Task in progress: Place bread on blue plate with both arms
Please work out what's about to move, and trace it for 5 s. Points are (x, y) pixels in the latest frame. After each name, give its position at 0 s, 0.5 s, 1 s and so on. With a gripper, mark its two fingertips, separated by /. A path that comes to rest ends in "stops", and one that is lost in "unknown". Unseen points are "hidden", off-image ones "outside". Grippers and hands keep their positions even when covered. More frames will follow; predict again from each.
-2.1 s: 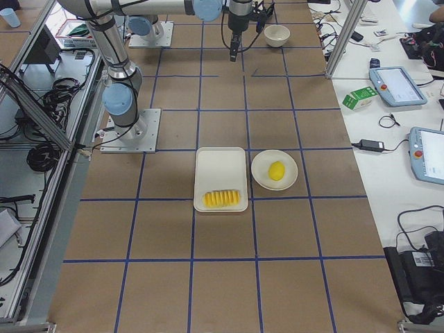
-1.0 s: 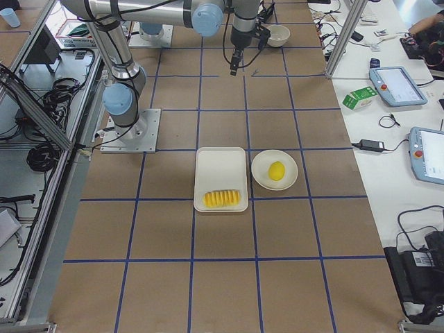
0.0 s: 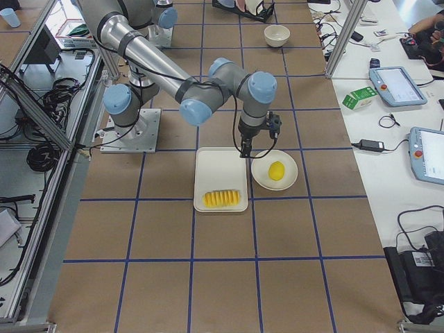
yellow ridged bread: (221, 198) (221, 198) (221, 198) (221, 198) (221, 198) (222, 193) (226, 181) (230, 168) (236, 141) (239, 118) (239, 102)
robot's right gripper: (244, 137)/(243, 156) (243, 166)/(241, 186) (236, 177)/(234, 196) (232, 181)/(230, 200) (228, 185)/(226, 203) (226, 191)/(226, 198) (227, 187)/(227, 190) (238, 164)/(238, 166) (244, 138)/(243, 139) (244, 114)/(244, 115) (245, 95)/(244, 97)

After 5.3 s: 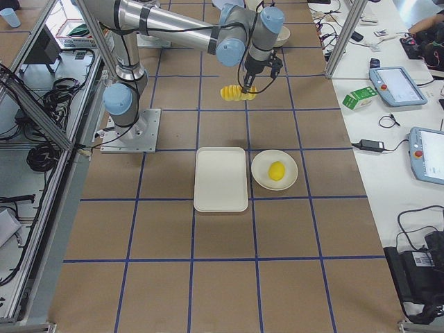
yellow ridged bread: (239, 93) (238, 81) (239, 75) (238, 72) (237, 68) (236, 66) (233, 68) stops
blue plate: (228, 1) hidden (229, 57) (229, 64) (229, 70) (229, 75) stops
robot's left gripper: outside (229, 23)/(229, 23) (229, 47)/(229, 47) (228, 59)/(228, 59) (231, 58)/(231, 59) (236, 35)/(237, 41) (237, 4)/(238, 12) outside outside outside outside
robot's right gripper: (245, 90)/(244, 92) (244, 79)/(244, 80) (245, 72)/(244, 73) (245, 66)/(245, 67) (244, 63)/(243, 64) (240, 64)/(240, 65) (236, 65)/(236, 66) (236, 66)/(235, 70) (239, 60)/(236, 70) (243, 52)/(241, 64) (238, 49)/(236, 61)

